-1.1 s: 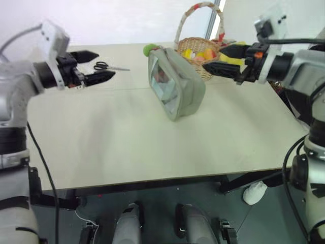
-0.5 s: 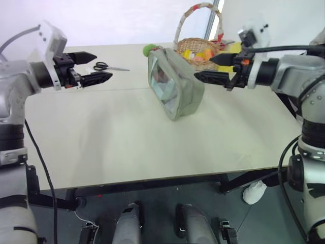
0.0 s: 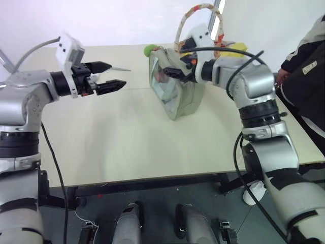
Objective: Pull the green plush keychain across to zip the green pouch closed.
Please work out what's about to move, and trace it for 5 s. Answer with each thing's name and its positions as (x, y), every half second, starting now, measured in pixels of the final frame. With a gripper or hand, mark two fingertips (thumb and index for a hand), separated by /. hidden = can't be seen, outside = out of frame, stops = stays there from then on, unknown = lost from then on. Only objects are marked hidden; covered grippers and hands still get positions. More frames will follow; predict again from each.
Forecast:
green pouch with clear window: (176, 83) (175, 83) (154, 88) (143, 99) (139, 102) stops
green plush keychain: (150, 50) (149, 50) (113, 68) (97, 92) (92, 95) (91, 96) (91, 96) (91, 97) (90, 97) (93, 93) (106, 86)
left gripper: (126, 82)/(112, 66) (123, 84)/(109, 67) (115, 80)/(100, 64) (112, 80)/(95, 63) (111, 79)/(94, 63) (109, 76)/(93, 60) (107, 77)/(91, 62) (102, 84)/(85, 70) (99, 91)/(84, 78) (99, 98)/(90, 89) (109, 91)/(102, 84)
right gripper: (162, 70)/(177, 58) (163, 75)/(171, 65) (158, 84)/(162, 78) (154, 96)/(156, 89) (157, 100)/(159, 91) (166, 101)/(167, 89) (164, 96)/(164, 91) (165, 98)/(166, 86) (165, 100)/(166, 93) stops
human hand: (279, 85)/(275, 85) (274, 90)/(270, 89) (274, 92)/(270, 91) (281, 91)/(277, 90) (282, 86)/(279, 85) (279, 80)/(276, 80) (273, 82)/(270, 81) (281, 90)/(277, 88) (306, 106)/(301, 104) (303, 102)/(299, 101) (288, 96)/(284, 95)

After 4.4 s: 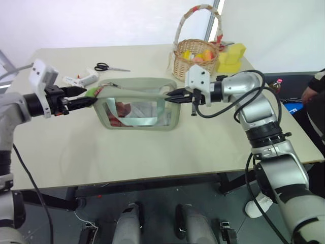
green plush keychain: (90, 95) (103, 88) (116, 81) (119, 85) (119, 85) (119, 86) (119, 86) (121, 80) (157, 61) (189, 94) hidden
left gripper: (97, 99)/(87, 90) (107, 92)/(99, 85) (116, 85)/(111, 79) (110, 100)/(97, 81) (108, 109)/(99, 98) (105, 104)/(102, 101) (105, 104)/(102, 101) (105, 105)/(102, 102) (107, 105)/(104, 102) (109, 105)/(105, 101) (109, 105)/(100, 98)
right gripper: (165, 99)/(166, 94) (164, 99)/(166, 94) (164, 99)/(166, 94) (165, 99)/(166, 94) (165, 101)/(166, 92) (153, 101)/(154, 86) (124, 95)/(125, 77) (123, 84)/(125, 75) (157, 65)/(159, 58) (185, 100)/(188, 95) (179, 110)/(180, 105)
human hand: (306, 103)/(302, 102) (291, 97)/(287, 97) (276, 92)/(272, 91) (292, 101)/(288, 99) (285, 95)/(280, 93) (280, 94)/(276, 92) (294, 104)/(289, 102) (283, 98)/(278, 96) (282, 97)/(278, 95) (290, 99)/(286, 98) (285, 94)/(281, 93)

